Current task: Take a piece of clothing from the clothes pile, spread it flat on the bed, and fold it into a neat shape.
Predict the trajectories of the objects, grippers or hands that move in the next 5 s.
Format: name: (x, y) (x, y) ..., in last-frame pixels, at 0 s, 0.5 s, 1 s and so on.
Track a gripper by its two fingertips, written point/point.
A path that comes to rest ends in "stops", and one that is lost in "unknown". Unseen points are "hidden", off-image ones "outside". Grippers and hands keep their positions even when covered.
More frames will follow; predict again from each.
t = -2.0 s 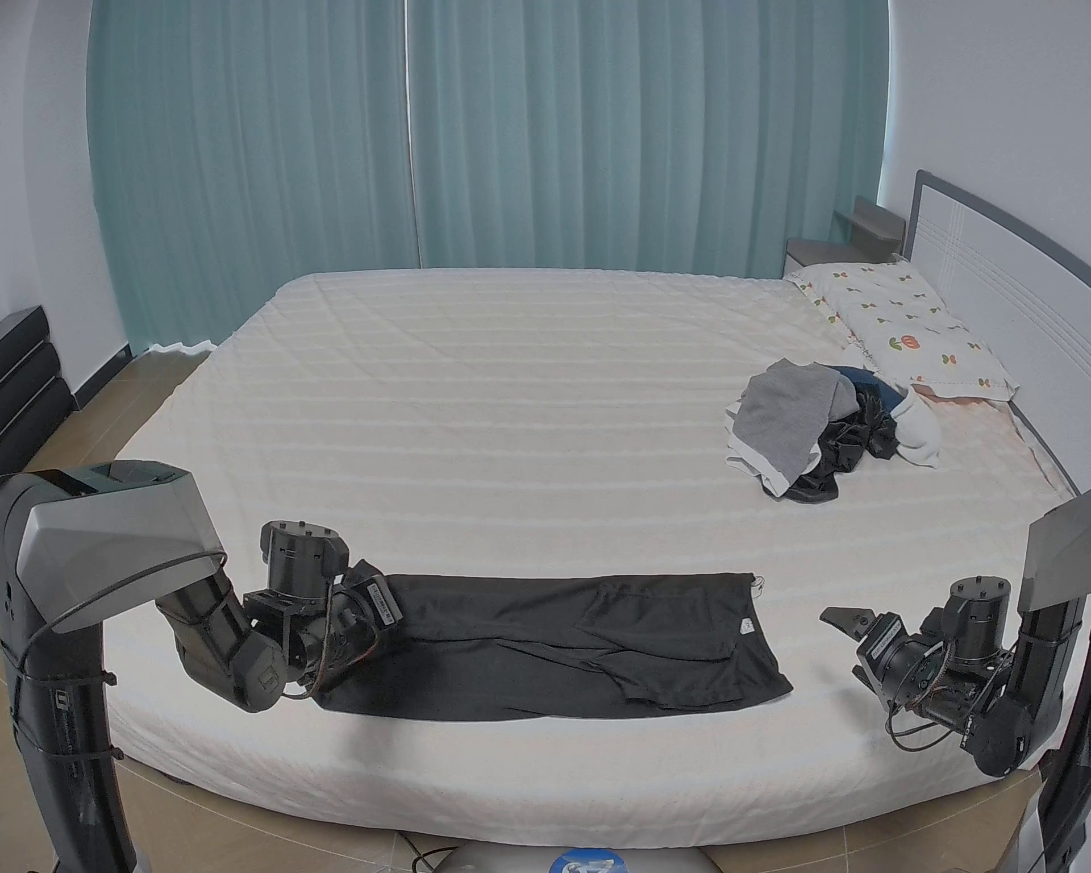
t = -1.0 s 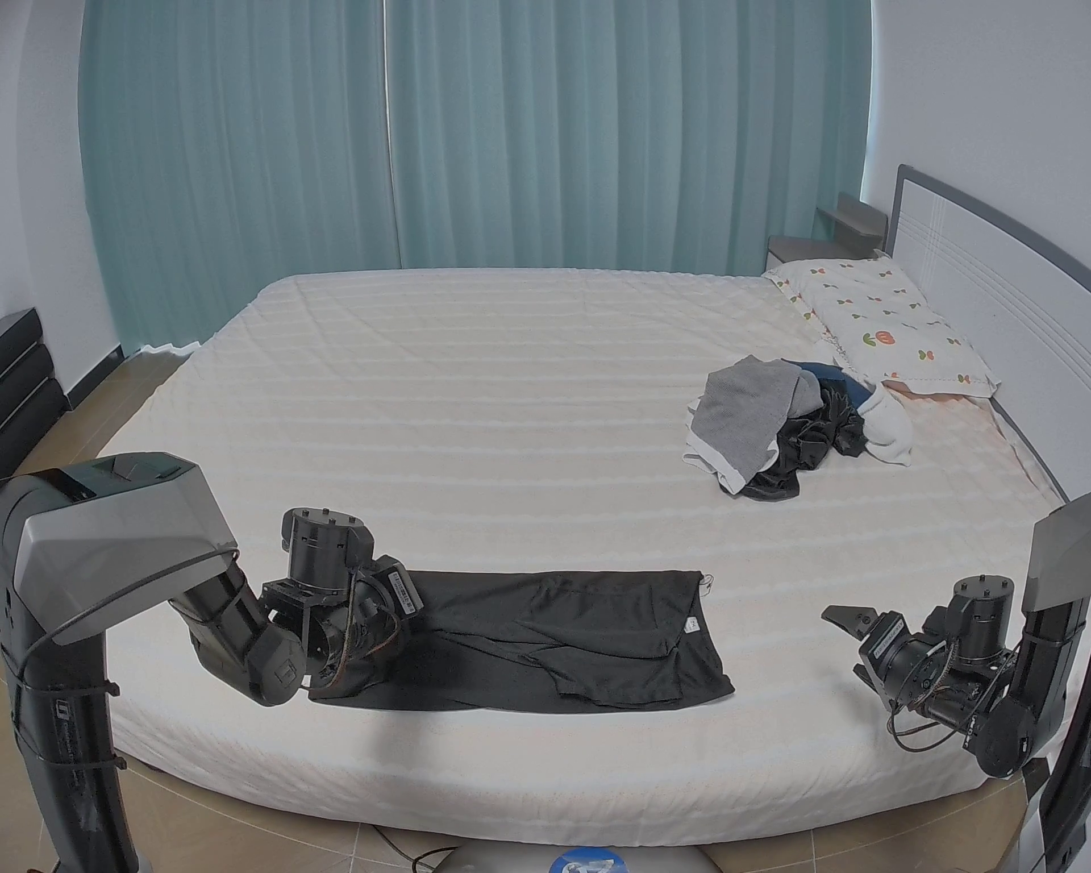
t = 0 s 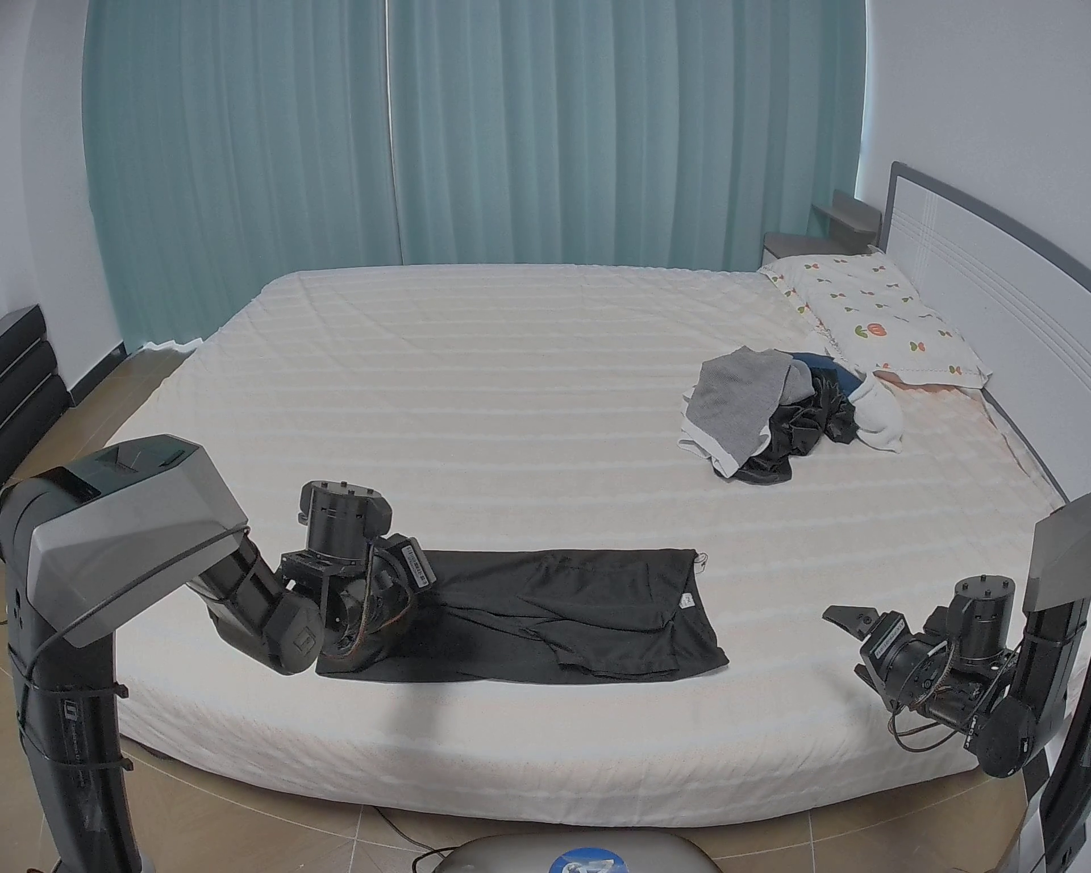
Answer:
black trousers: (511, 617) (485, 618) (458, 620) (427, 623) (408, 626) (406, 626) (432, 626) (492, 628) (552, 629) (628, 628) (659, 632)
robot's left gripper: (406, 564)/(410, 562) (438, 553)/(443, 551) (477, 560)/(483, 558) (500, 579)/(507, 577) (460, 593)/(529, 558) (355, 599)/(415, 551) (312, 608)/(349, 543) (308, 622)/(342, 557) stops
robot's right gripper: (831, 608)/(859, 663) (831, 608)/(860, 663) (832, 609)/(861, 663) (832, 610)/(860, 665) (831, 612)/(859, 667) (829, 616)/(858, 670) (823, 625)/(855, 677) (818, 622)/(852, 671) (779, 623)/(828, 654) (728, 612)/(792, 629) (705, 590)/(777, 602)

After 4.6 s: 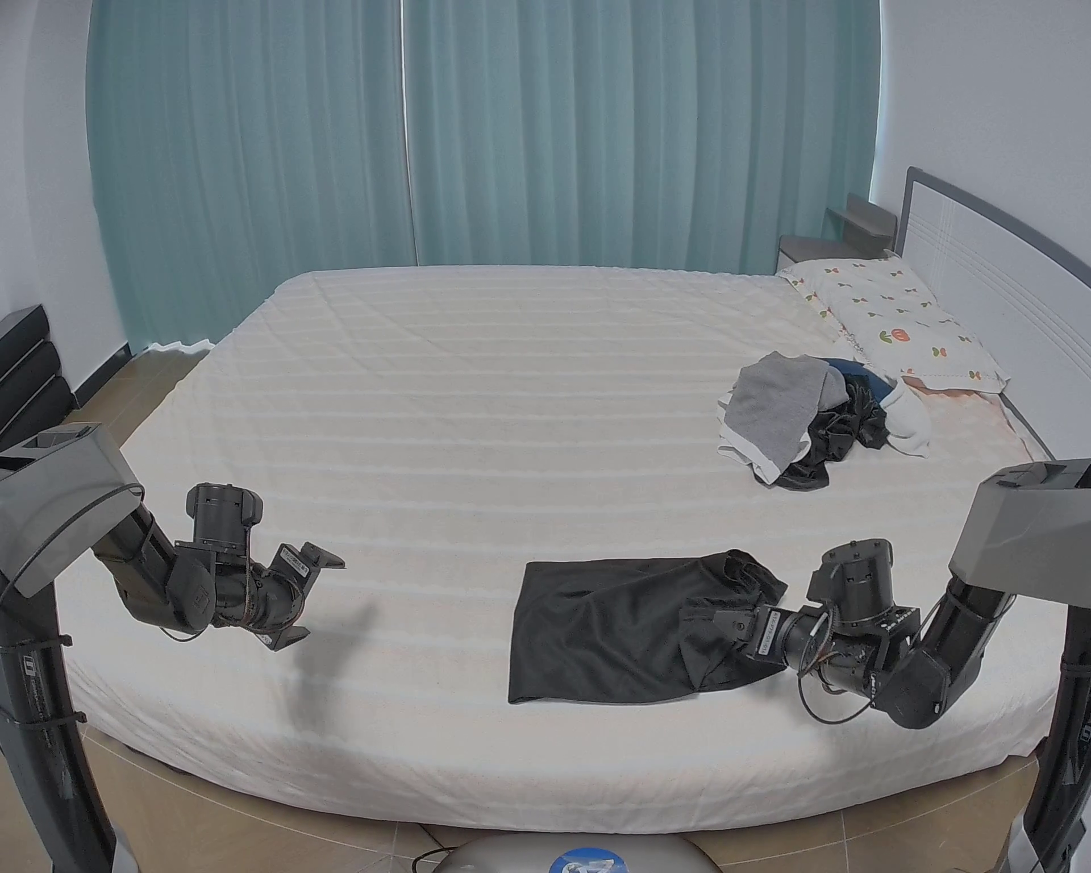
black trousers: (644, 628) (662, 633) (673, 636) (673, 635) (674, 636) (677, 638) (680, 648) (683, 662) stops
robot's right gripper: (723, 609)/(790, 624) (702, 588)/(775, 597) (692, 603)/(759, 605) (772, 623)/(776, 623) (814, 659)/(818, 659) (799, 656)/(861, 664) (791, 577)/(846, 604) (755, 566)/(808, 593) (753, 549)/(807, 577) (769, 571)/(782, 578) (790, 572)/(793, 573)

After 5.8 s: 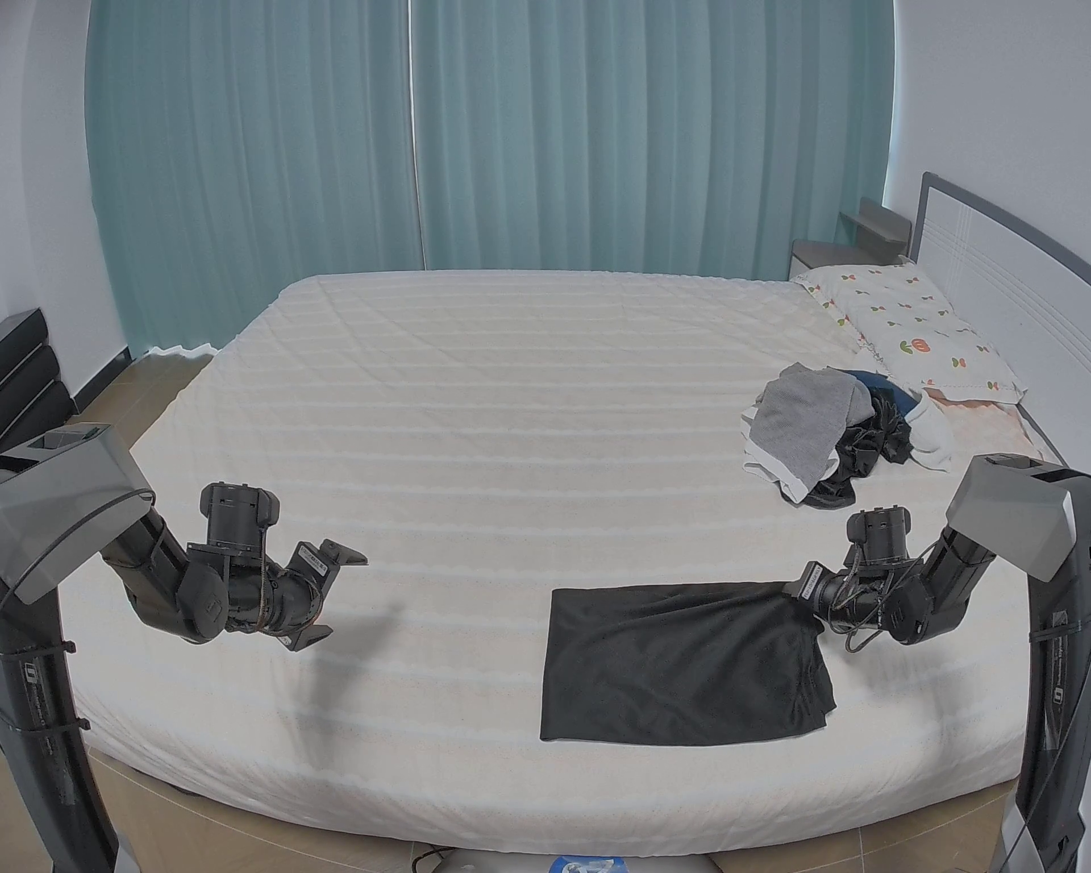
black trousers: (684, 663) (684, 663) (684, 663) (684, 663) (683, 661) (681, 646) (679, 638) (683, 638) (689, 639) (692, 641) (694, 650)
robot's left gripper: (331, 626)/(364, 560) (331, 627)/(364, 561) (331, 628)/(364, 563) (331, 629)/(364, 563) (332, 630)/(366, 564) (345, 641)/(384, 578) stops
robot's right gripper: (790, 584)/(809, 597) (773, 542)/(814, 583) (786, 568)/(795, 579) (800, 571)/(804, 576) (792, 581)/(832, 624) (807, 650)/(849, 670) (789, 657)/(827, 677) (816, 676)/(819, 677) (828, 682)/(831, 683) (812, 659)/(851, 676) (804, 582)/(835, 620)

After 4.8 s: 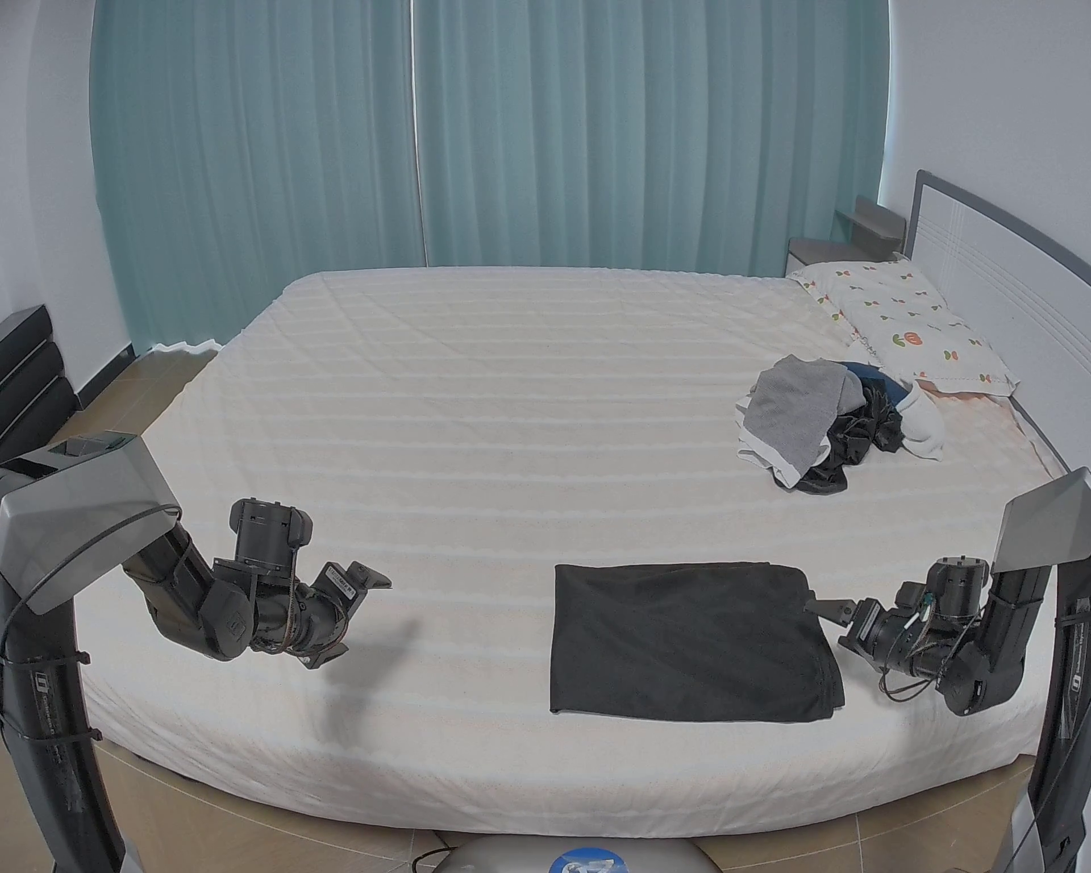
black trousers: (692, 643) (697, 662) (697, 647) (696, 633) (665, 631) (615, 639) (595, 645) stops
robot's left gripper: (347, 644)/(388, 583) (347, 646)/(389, 585) (346, 647)/(389, 586) (354, 637)/(398, 578) (371, 641)/(418, 582) (375, 635)/(422, 576) (417, 615)/(475, 571) (438, 623)/(500, 595) (442, 639)/(506, 615) (449, 633)/(512, 609) (467, 632)/(497, 621)
robot's right gripper: (811, 602)/(843, 635) (800, 574)/(832, 612) (807, 578)/(838, 617) (816, 581)/(847, 620) stops

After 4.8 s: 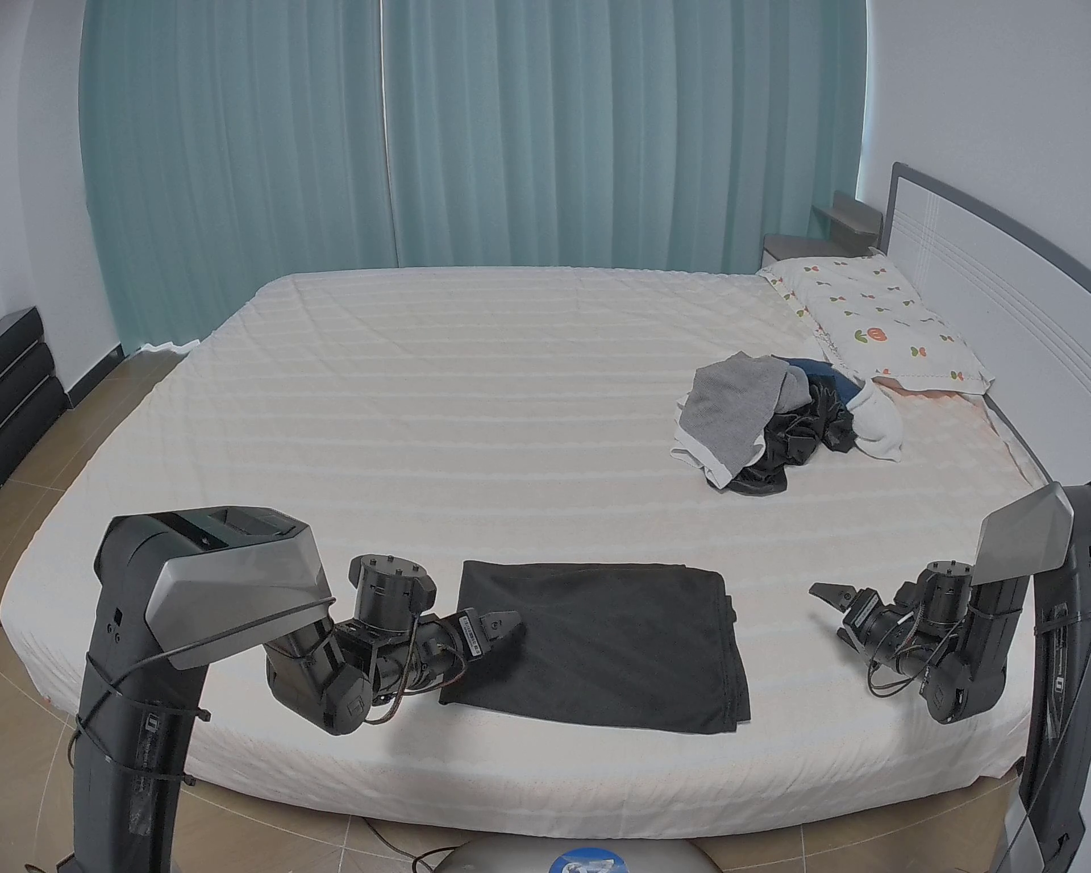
robot's left gripper: (453, 638)/(515, 616) (476, 631)/(481, 629) (472, 633)/(476, 631) (466, 634)/(470, 632) (461, 637)/(466, 635) (461, 639)/(465, 638) (461, 648)/(465, 646) (428, 650)/(494, 625) (446, 595)/(505, 566) (456, 598)/(498, 577) (467, 582)/(470, 581)

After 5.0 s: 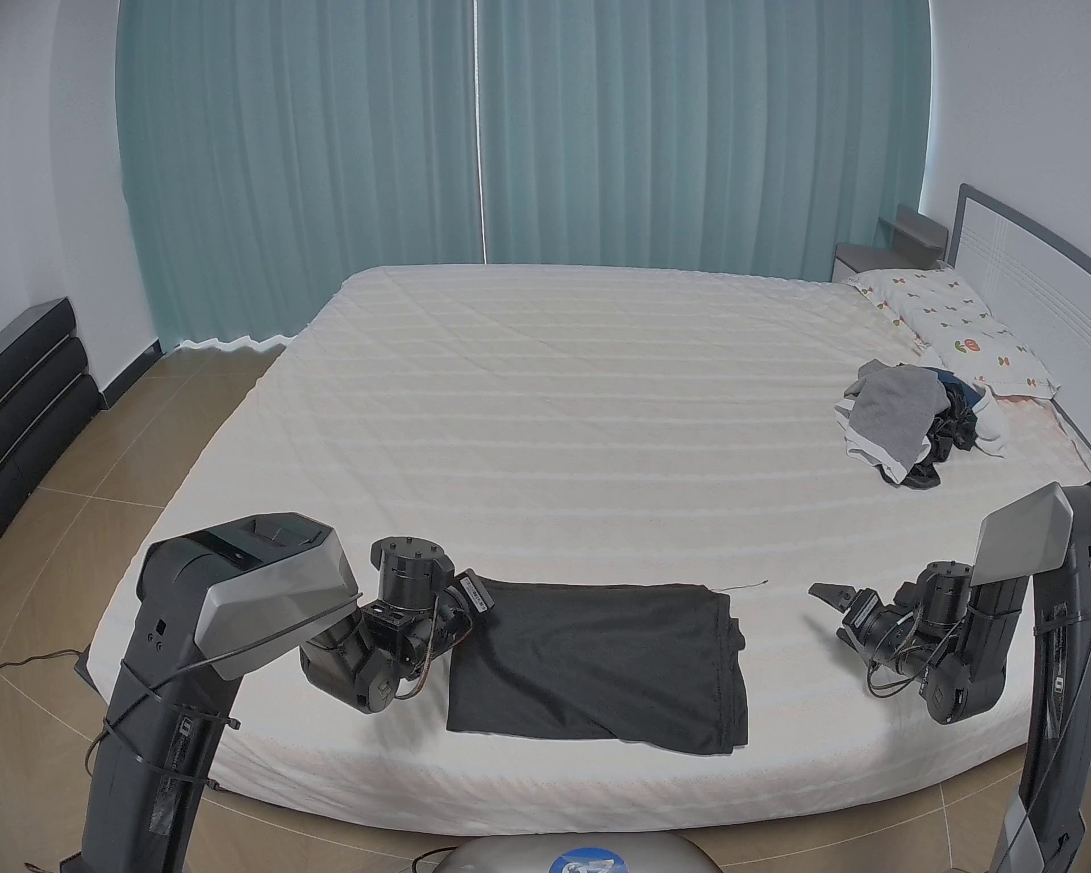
robot's left gripper: (468, 584)/(471, 582) (453, 585)/(467, 575) (382, 574)/(434, 531) (297, 519)/(352, 468) (194, 501)/(251, 448) (89, 584)/(151, 571) (60, 713)/(140, 756) (34, 711)/(114, 749) (71, 725)/(160, 793) (64, 727)/(142, 780) (56, 729)/(134, 773)
robot's right gripper: (817, 583)/(842, 626) (817, 583)/(843, 626) (828, 561)/(853, 605) (900, 496)/(927, 539) (976, 554)/(1000, 584) (1014, 715)/(1042, 686) (1017, 749)/(1072, 702) (1029, 734)/(1087, 697) (1029, 734)/(1090, 696) (1026, 735)/(1084, 699) (1021, 737)/(1081, 695)

